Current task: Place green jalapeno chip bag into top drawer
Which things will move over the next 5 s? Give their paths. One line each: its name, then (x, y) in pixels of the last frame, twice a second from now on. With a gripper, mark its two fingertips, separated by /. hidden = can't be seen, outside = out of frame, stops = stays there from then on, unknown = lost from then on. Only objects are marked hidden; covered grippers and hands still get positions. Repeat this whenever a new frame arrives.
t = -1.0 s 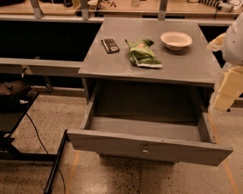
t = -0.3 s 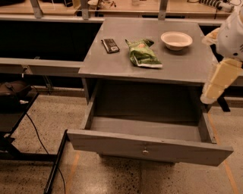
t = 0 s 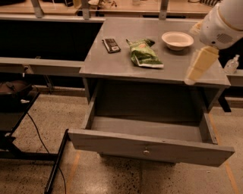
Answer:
green jalapeno chip bag: (143, 54) (143, 54) (143, 54) (143, 54) (144, 51) (143, 48) (142, 49) (140, 50) (134, 65) (132, 84) (138, 101)
robot gripper: (189, 83)/(190, 31) (163, 66)/(172, 25) (146, 61)/(161, 30) (142, 62)/(154, 42) (144, 57)/(149, 46) (146, 52)/(146, 48) (146, 53)/(146, 48) (146, 54)/(146, 49) (144, 69)/(143, 64) (144, 87)/(141, 82) (147, 102)/(142, 88)

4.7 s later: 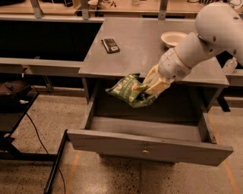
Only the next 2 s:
green jalapeno chip bag: (131, 91) (141, 105) (151, 120) (158, 130) (158, 130)
robot gripper: (144, 93)/(141, 88) (149, 106)/(142, 88) (154, 119)/(143, 88) (161, 127)/(148, 85) (173, 125)/(161, 73)

